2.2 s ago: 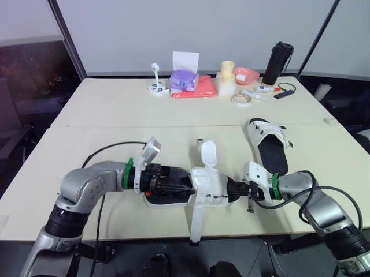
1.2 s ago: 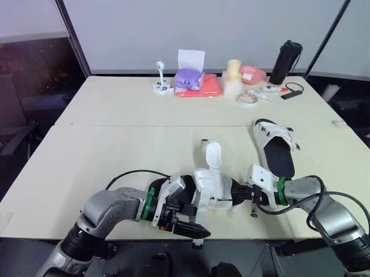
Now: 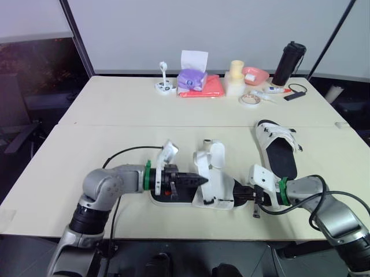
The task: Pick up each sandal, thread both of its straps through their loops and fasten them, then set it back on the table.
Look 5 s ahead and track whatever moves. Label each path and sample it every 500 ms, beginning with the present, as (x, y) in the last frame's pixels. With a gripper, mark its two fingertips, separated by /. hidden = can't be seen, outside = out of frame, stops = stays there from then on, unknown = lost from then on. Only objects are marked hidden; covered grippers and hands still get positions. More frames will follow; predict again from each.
white sandal with black insole: (201, 190) (198, 189) (198, 189) (197, 189) (197, 189) (197, 189) (196, 189) (195, 188) stops
left gripper: (209, 180)/(206, 181) (206, 166)/(204, 167) (206, 175)/(205, 175) (206, 175)/(205, 175) (206, 174)/(205, 174) (207, 178)/(206, 177) (208, 191)/(207, 188) (201, 201)/(200, 187) (190, 211)/(190, 187) (189, 226)/(186, 201) (188, 227)/(186, 201)
right gripper: (228, 190)/(228, 195) (225, 189)/(225, 193) (225, 189)/(225, 194) (225, 189)/(225, 194) (224, 189)/(224, 194) (224, 189)/(224, 194) (224, 189)/(224, 194) (222, 189)/(222, 194) stops

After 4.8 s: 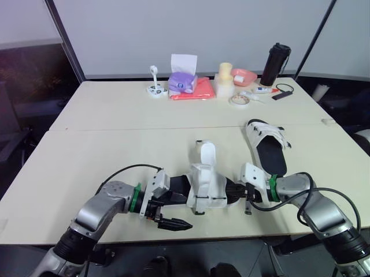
left gripper: (193, 226)/(189, 201) (181, 229)/(180, 201) (197, 238)/(192, 207) (202, 231)/(199, 211) (208, 223)/(205, 215) (214, 218)/(212, 215) (220, 215)/(218, 211) (214, 175)/(212, 172) (204, 172)/(196, 163) (184, 166)/(175, 160) (186, 156)/(179, 153)

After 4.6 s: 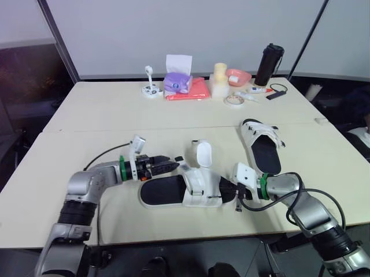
left gripper: (180, 164)/(171, 159) (188, 154)/(182, 151) (196, 143)/(193, 144) (203, 136)/(201, 138) (204, 134)/(202, 136) (197, 139)/(195, 141) (200, 147)/(198, 149) (203, 156)/(201, 158) (204, 164)/(200, 161) (196, 160)/(188, 154) (193, 152)/(184, 146)

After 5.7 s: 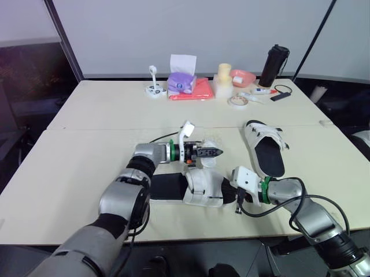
left gripper: (223, 152)/(219, 151) (226, 127)/(223, 129) (225, 121)/(222, 123) (219, 132)/(215, 134) (216, 140)/(212, 141) (227, 131)/(223, 133) (224, 119)/(220, 122) (223, 132)/(220, 133) (226, 163)/(225, 160) (223, 203)/(230, 193) (213, 240)/(232, 213)

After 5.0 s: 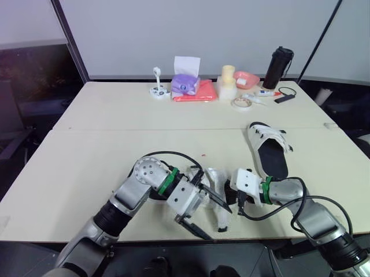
white sandal with black insole: (194, 188) (193, 188) (195, 189) (198, 191) (198, 192) (198, 192) (198, 190) (194, 189) (197, 190) (200, 191) (201, 191)
left gripper: (213, 240)/(232, 213) (235, 145)/(230, 110) (208, 207)/(207, 172) (194, 253)/(193, 220) (225, 242)/(217, 214) (230, 242)/(222, 220) (227, 218)/(224, 215) (197, 188)/(194, 186) (215, 187)/(213, 186) (223, 193)/(221, 191) (228, 200)/(225, 198)
right gripper: (218, 189)/(218, 193) (216, 189)/(216, 193) (219, 191)/(219, 195) (222, 193)/(222, 197) (223, 195)/(223, 200) (223, 195)/(223, 200) (223, 195)/(223, 200) (219, 193)/(219, 198) (221, 195)/(221, 200) (225, 197)/(225, 201) (225, 197)/(225, 202)

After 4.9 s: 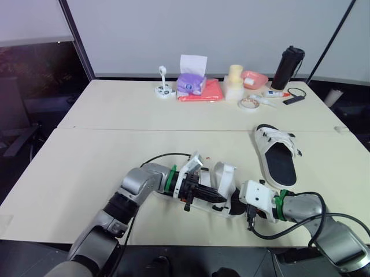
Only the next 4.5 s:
left gripper: (227, 200)/(225, 198) (229, 199)/(227, 197) (231, 197)/(228, 196) (233, 197)/(231, 195) (232, 200)/(230, 197) (233, 201)/(231, 199) (233, 203)/(231, 201) (233, 203)/(230, 201) (231, 206)/(230, 204) (228, 206)/(226, 203)

